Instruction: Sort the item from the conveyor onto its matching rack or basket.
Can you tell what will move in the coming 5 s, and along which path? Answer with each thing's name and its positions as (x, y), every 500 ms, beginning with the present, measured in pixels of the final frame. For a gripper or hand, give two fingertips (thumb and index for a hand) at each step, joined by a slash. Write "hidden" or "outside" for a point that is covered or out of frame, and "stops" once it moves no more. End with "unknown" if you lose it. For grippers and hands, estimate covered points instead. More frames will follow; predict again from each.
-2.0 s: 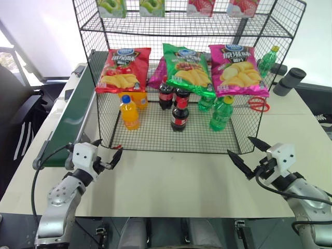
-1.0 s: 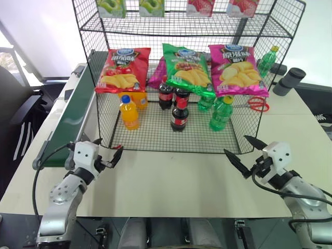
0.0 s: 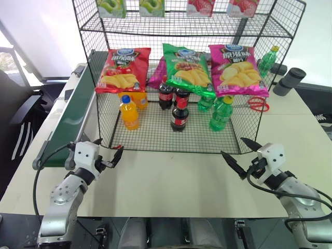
cola bottle with red cap: (179, 115) (179, 115) (179, 115) (154, 95) (96, 47) (60, 9) (77, 15) (87, 25) (96, 41) (92, 49) (87, 58)
left gripper: (103, 138)/(123, 146) (103, 139)/(124, 148) (103, 141)/(124, 149) (104, 139)/(125, 148) (103, 140)/(124, 149) (102, 141)/(123, 149) (101, 140)/(122, 148) (100, 140)/(121, 148) (94, 140)/(116, 147) (71, 136)/(98, 138) (50, 136)/(78, 135)
right gripper: (220, 151)/(240, 137) (219, 151)/(239, 137) (217, 150)/(237, 136) (217, 151)/(236, 138) (215, 149)/(234, 135) (213, 147)/(231, 133) (213, 148)/(231, 135) (213, 149)/(231, 136) (212, 148)/(230, 134) (211, 147)/(228, 133) (206, 145)/(223, 131)
human hand with bracelet on the right: outside outside (181, 115)/(193, 117) (149, 97)/(157, 99) (87, 45)/(94, 45) (48, 4)/(56, 1) (66, 1)/(74, 0) (79, 8)/(87, 8) (83, 21)/(91, 22) (46, 6)/(56, 1) outside
human hand on the left: outside outside outside outside outside (35, 74)/(37, 79) (74, 69)/(79, 68) (64, 74)/(70, 75) (31, 86)/(39, 88) outside outside

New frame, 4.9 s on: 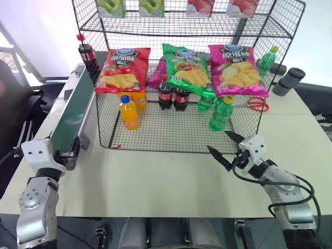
cola bottle with red cap: (88, 56) (84, 64) (78, 74) (71, 88) (63, 102) (55, 119) (47, 132) (96, 132) (148, 141) (172, 146) (178, 147)
left gripper: (50, 136)/(78, 136) (51, 134)/(79, 133) (52, 133)/(79, 133) (51, 133)/(78, 132) (50, 133)/(77, 132) (48, 134)/(73, 132) (43, 136)/(66, 132) (90, 136)/(113, 140) (147, 144)/(161, 156) (171, 146)/(181, 164) (177, 144)/(187, 169)
right gripper: (207, 145)/(224, 131) (201, 146)/(218, 131) (193, 150)/(210, 134) (193, 149)/(209, 133) (192, 149)/(208, 133) (192, 149)/(208, 133) (191, 149)/(207, 133) (187, 148)/(202, 130) (178, 153)/(192, 134) (173, 156)/(185, 138) (170, 155)/(183, 139)

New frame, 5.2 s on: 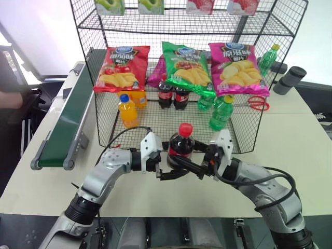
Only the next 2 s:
cola bottle with red cap: (181, 147) (180, 136) (179, 128) (179, 121) (181, 120)
left gripper: (179, 143)/(189, 171) (162, 138)/(175, 159) (148, 133)/(163, 149) (135, 131)/(152, 143) (128, 139)/(144, 150)
right gripper: (169, 155)/(183, 139) (168, 141)/(183, 128) (168, 130)/(185, 121) (170, 121)/(188, 113) (183, 126)/(201, 114)

